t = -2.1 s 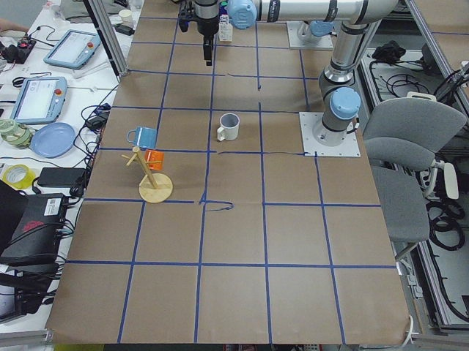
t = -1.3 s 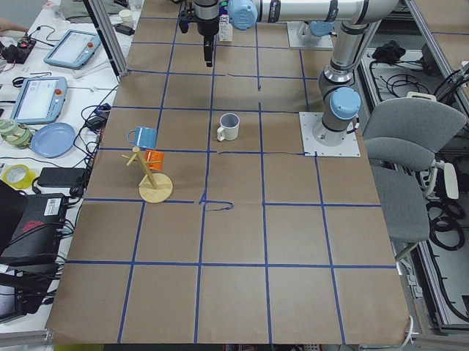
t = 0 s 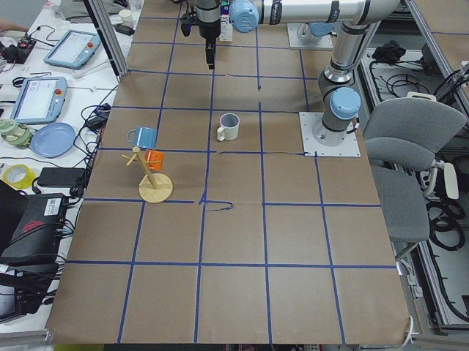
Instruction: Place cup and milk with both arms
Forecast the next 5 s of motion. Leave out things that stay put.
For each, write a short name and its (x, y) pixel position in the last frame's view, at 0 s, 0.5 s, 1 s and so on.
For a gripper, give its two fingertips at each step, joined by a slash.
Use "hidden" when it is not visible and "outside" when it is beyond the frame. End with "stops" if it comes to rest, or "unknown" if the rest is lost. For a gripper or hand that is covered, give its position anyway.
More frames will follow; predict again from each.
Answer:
robot's left gripper: (212, 69)/(214, 54) (212, 70)/(213, 55) (213, 72)/(213, 56) (217, 103)/(214, 86) (225, 128)/(218, 112) (229, 135)/(223, 119) (231, 138)/(225, 123) (229, 135)/(224, 125) (231, 135)/(223, 120) (235, 136)/(227, 122) (238, 136)/(230, 122)

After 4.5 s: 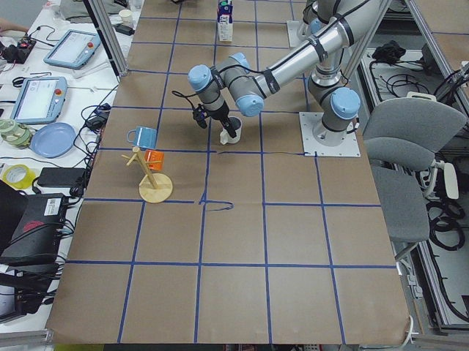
white mug: (231, 130) (231, 130) (231, 130) (227, 130) (211, 111) (194, 91) (183, 77) (182, 71) stops
blue and white milk carton: (225, 21) (225, 21) (225, 21) (225, 21) (225, 21) (225, 21) (224, 21) (223, 19) (219, 18) (206, 22) hidden
robot's left gripper: (235, 136)/(226, 122) (238, 136)/(229, 122) (238, 136)/(232, 127) (234, 131)/(233, 130) (214, 115)/(213, 114) (195, 89)/(194, 89) (191, 72)/(190, 71) (188, 64)/(188, 64) (189, 63)/(189, 62) (192, 63)/(187, 61) (194, 64)/(182, 57)
robot's right gripper: outside outside outside outside outside (223, 4)/outside (226, 12)/(225, 3) (226, 11)/(225, 7) (221, 7)/(221, 3) (208, 4)/(208, 1) (188, 16)/(188, 12)

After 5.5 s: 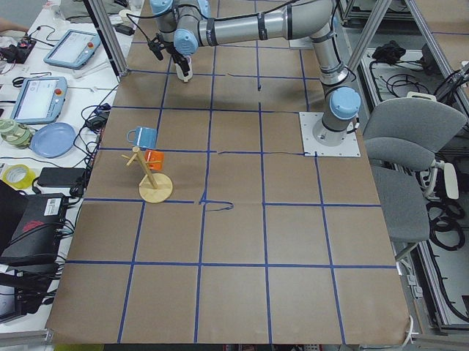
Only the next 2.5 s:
robot's left gripper: (187, 75)/(178, 63) (184, 79)/(178, 65) (190, 76)/(184, 62) (198, 69)/(193, 54) (208, 69)/(203, 55) (214, 66)/(210, 52)
robot's right gripper: (181, 31)/(182, 27) (183, 37)/(184, 34) (183, 35)/(185, 28) (190, 5)/outside outside outside

